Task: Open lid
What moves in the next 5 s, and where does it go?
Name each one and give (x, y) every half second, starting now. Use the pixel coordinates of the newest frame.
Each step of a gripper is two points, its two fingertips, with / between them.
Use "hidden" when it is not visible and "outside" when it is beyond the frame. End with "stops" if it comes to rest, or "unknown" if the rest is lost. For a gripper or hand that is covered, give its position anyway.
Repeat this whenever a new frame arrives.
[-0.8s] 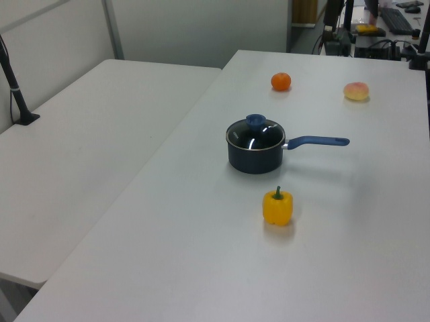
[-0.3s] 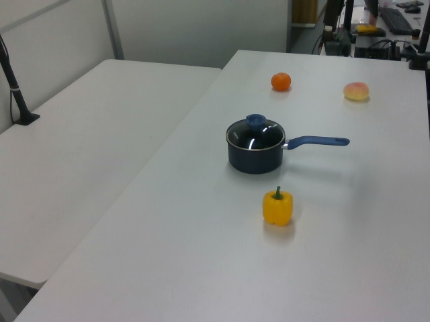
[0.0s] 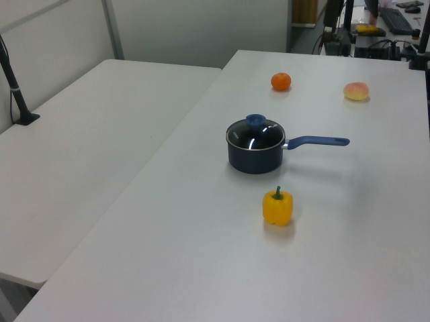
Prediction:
glass lid with blue knob: (255, 133) (255, 133) (255, 133) (255, 133) (255, 133) (255, 133) (256, 133) (257, 130) (265, 107) (279, 84) (333, 74)
gripper: (330, 33)/(325, 42) (315, 50)/(311, 60) (294, 62)/(286, 72) (271, 83)/(259, 96) (260, 98)/(248, 112) (261, 111)/(250, 127) (261, 118)/(254, 130) (261, 118)/(255, 130) (261, 99)/(254, 110) (282, 69)/(276, 80) (331, 58)/(331, 68)

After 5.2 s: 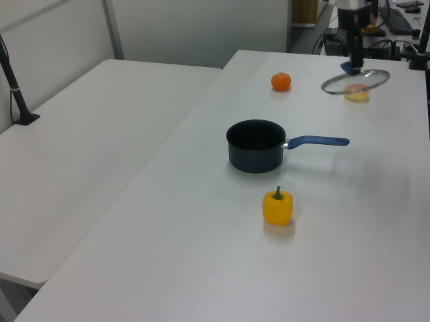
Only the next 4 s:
glass lid with blue knob: (355, 80) (379, 121) (362, 136) (348, 147) (343, 149) stops
gripper: (353, 65)/(354, 76) (376, 108)/(378, 119) (361, 122)/(362, 133) (349, 133)/(348, 145) (345, 135)/(344, 147) (347, 127)/(344, 145) (344, 83)/(336, 98) (339, 41)/(324, 49) (334, 40)/(320, 47)

